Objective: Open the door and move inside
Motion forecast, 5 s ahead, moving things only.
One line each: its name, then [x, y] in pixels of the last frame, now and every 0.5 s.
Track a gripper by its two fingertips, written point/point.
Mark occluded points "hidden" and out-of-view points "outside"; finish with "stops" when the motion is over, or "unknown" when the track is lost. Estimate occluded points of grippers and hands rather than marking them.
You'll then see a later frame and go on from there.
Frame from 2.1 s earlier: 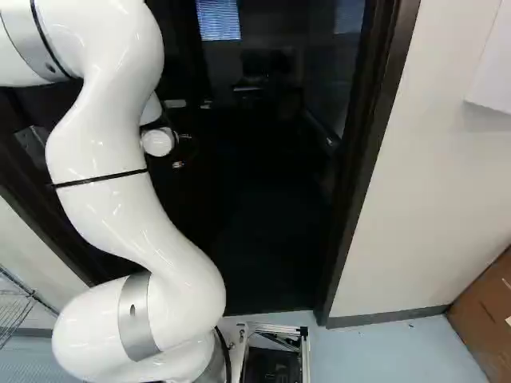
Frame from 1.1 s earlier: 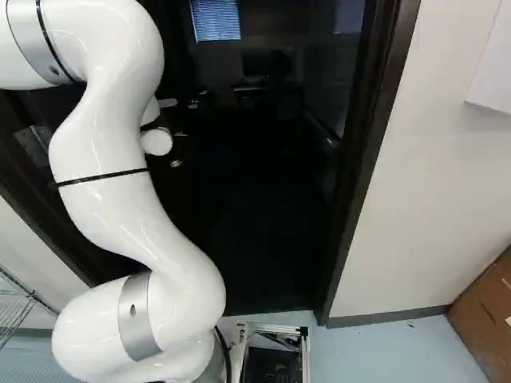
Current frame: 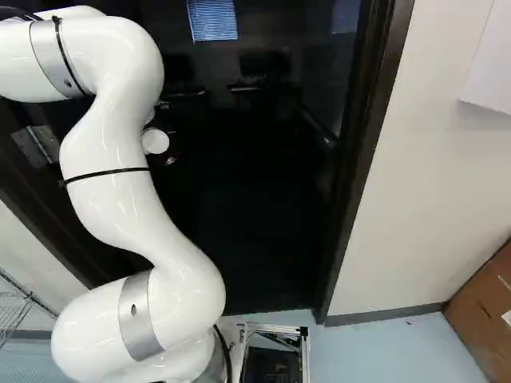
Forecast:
dark brown door: [129, 134] [126, 135] [122, 136] [120, 136] [117, 137] [114, 139] stops
black robot gripper: [150, 116]/[163, 114] [147, 115]/[160, 114] [144, 115]/[157, 113] [141, 116]/[153, 114] [136, 117]/[149, 115] [134, 117]/[147, 115] [134, 117]/[147, 115] [140, 116]/[153, 114] [146, 115]/[159, 113] [153, 114]/[166, 112] [161, 115]/[174, 113]

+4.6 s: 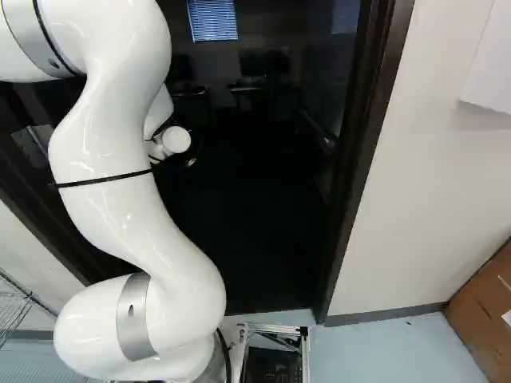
dark brown door: [112, 140] [112, 140] [112, 140] [112, 140] [112, 140] [112, 140] [112, 140] [111, 141] [108, 146] [105, 150] [95, 165]
black robot gripper: [155, 114]/[168, 112] [162, 115]/[176, 113] [170, 117]/[184, 115] [178, 120]/[192, 119] [187, 124]/[202, 122] [193, 126]/[209, 124] [199, 127]/[215, 126] stops

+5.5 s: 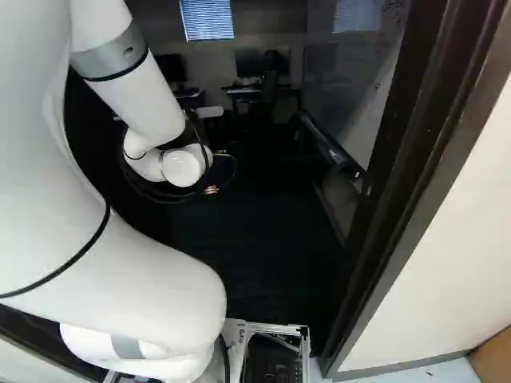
dark brown door: [83, 189] [74, 214] [66, 238] [56, 264] [46, 293] [38, 322] [30, 345] [26, 357] hidden hidden hidden

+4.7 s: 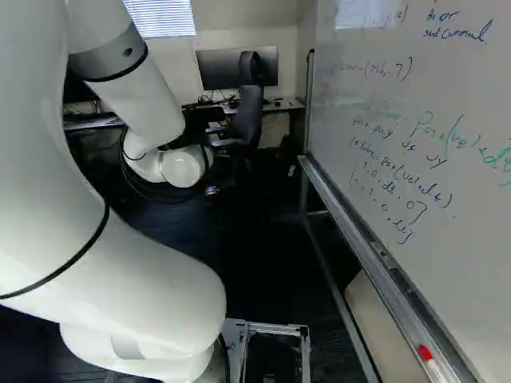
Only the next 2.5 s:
black robot gripper: [202, 128]/[218, 127] [205, 136]/[222, 135] [209, 150]/[227, 149] [211, 158]/[229, 156] [212, 163]/[230, 162] [212, 168]/[231, 166]

